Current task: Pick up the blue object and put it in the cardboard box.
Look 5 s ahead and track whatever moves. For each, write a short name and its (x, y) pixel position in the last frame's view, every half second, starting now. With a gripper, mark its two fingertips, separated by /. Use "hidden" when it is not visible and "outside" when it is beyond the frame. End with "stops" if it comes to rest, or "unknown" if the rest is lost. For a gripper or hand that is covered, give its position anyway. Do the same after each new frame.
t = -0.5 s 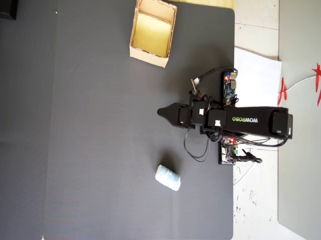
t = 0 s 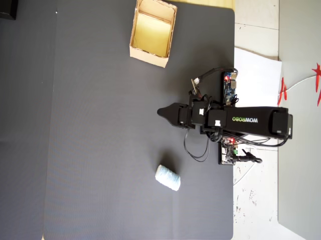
black robot gripper: (157, 112)/(161, 113) (157, 112)/(161, 113) (157, 112)/(161, 113) (157, 112)/(161, 113) (157, 112)/(161, 113) (157, 115)/(161, 116) (158, 136)/(161, 136) (163, 157)/(167, 155) (168, 168)/(172, 164) (166, 180)/(176, 170) (164, 192)/(180, 173)

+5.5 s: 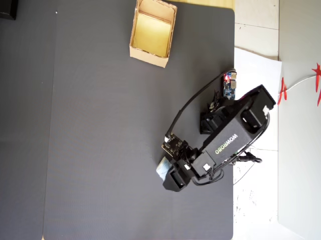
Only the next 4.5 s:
light blue thread spool: (170, 173) (159, 156) (149, 139) (146, 86) (150, 38) (150, 25) (144, 28) stops
black robot gripper: (164, 185)/(175, 171) (153, 165)/(164, 156) (142, 144)/(152, 141) (137, 85)/(147, 91) (142, 32)/(148, 47) (149, 17)/(153, 37) (148, 31)/(153, 53) (141, 68)/(148, 83) (147, 111)/(156, 119) (156, 116)/(164, 121)

